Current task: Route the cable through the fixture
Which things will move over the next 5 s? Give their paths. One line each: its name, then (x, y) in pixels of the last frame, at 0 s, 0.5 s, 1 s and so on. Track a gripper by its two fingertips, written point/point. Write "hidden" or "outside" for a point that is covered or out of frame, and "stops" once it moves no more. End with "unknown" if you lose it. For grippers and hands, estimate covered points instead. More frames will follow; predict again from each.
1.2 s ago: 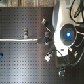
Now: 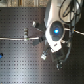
white cable with colored marks: (44, 37) (43, 38) (43, 39) (43, 40) (42, 40) (42, 41) (42, 41) (42, 42) (42, 42) stops
robot's right gripper: (49, 36)/(49, 35) (46, 37)/(45, 36) (45, 39)/(45, 39) (46, 38)/(45, 37) (42, 37)/(41, 37) (42, 40)/(41, 40) (43, 41)/(42, 40) (43, 40)/(42, 39) (42, 39)/(41, 39) (41, 41)/(41, 40) (41, 41)/(41, 41)

